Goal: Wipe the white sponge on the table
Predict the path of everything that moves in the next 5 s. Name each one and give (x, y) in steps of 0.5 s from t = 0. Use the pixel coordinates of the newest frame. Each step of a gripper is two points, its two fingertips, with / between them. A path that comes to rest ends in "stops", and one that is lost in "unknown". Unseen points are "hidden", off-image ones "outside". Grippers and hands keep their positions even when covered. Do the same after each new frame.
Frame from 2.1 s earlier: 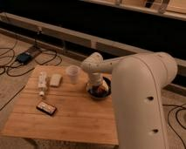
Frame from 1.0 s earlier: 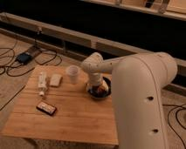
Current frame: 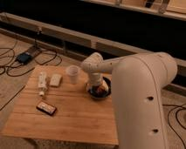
white plastic bottle: (43, 83) (43, 83) (43, 83) (43, 83) (43, 83) (43, 83) (43, 83) (42, 82) (41, 80) stops
robot's right gripper: (87, 91)/(105, 91) (87, 91)/(105, 91) (86, 89)/(104, 89) (75, 88)/(93, 86) (61, 95)/(80, 91) (52, 97)/(71, 92) (44, 95)/(62, 88) (43, 90)/(60, 84) (44, 85)/(61, 81) (45, 85)/(61, 81) (46, 86)/(62, 81)

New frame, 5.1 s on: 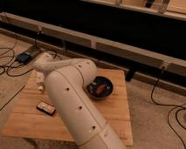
robot's right gripper: (47, 86)/(62, 82) (53, 85)/(58, 84) (55, 85)/(56, 85) (58, 88)/(59, 88) (66, 94)/(67, 93) (69, 95)/(70, 94) (69, 99)/(70, 98) (63, 105)/(64, 105) (56, 106)/(57, 105) (53, 100)/(53, 100) (57, 93)/(58, 93)

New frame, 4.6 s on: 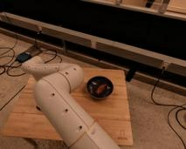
white sponge: hidden hidden hidden hidden hidden hidden hidden (67, 101) (62, 103) hidden hidden
robot's right gripper: (53, 99)/(54, 98) (57, 93)/(58, 92) (57, 93)/(57, 92) (64, 89)/(65, 89) (72, 91)/(73, 90) (74, 96)/(75, 96) (72, 102)/(73, 101) (68, 106)/(69, 105) (63, 107)/(63, 107) (59, 104)/(60, 104) (61, 98)/(62, 97)

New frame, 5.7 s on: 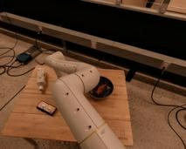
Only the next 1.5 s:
robot's right gripper: (71, 93)/(72, 92) (77, 94)/(78, 93) (79, 98)/(79, 97) (76, 101)/(77, 101)

